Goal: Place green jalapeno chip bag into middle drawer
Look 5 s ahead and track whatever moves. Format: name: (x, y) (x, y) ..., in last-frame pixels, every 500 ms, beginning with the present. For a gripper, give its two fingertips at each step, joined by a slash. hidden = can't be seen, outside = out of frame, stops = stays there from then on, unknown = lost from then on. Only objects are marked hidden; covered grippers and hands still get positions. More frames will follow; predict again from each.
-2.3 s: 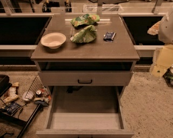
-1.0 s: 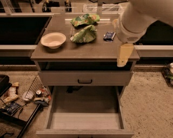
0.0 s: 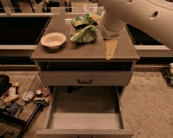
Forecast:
green jalapeno chip bag: (84, 35) (84, 35) (84, 35) (84, 35) (84, 36) (85, 36) (92, 29) (106, 23) (123, 31) (138, 47) (143, 63)
robot gripper with yellow fingers: (108, 59)/(100, 20) (101, 54)/(91, 19) (96, 50)/(86, 18) (93, 47)/(84, 19) (91, 43)/(86, 26) (91, 39)/(89, 31) (98, 31)/(95, 23) (110, 27)/(109, 17) (129, 37)/(129, 25) (146, 54)/(145, 39) (154, 68)/(150, 54)

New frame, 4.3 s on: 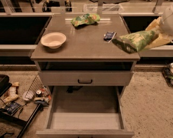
green jalapeno chip bag: (136, 41) (141, 57) (140, 64) (133, 71) (124, 92) (116, 101) (108, 109) (102, 112) (96, 113) (96, 116) (95, 120)
robot gripper with yellow fingers: (143, 49)/(143, 34) (151, 63)/(149, 49) (151, 69)/(148, 55) (145, 76)/(141, 63) (133, 96)/(131, 85) (122, 105)/(121, 96) (112, 115)/(111, 106) (104, 117)/(105, 108) (98, 117)/(101, 109) (99, 121)/(101, 107) (99, 125)/(102, 105)

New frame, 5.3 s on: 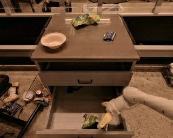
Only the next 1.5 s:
robot gripper with yellow fingers: (99, 127)/(102, 104) (100, 127)/(103, 102) (110, 125)/(109, 95) (124, 123)/(117, 86)

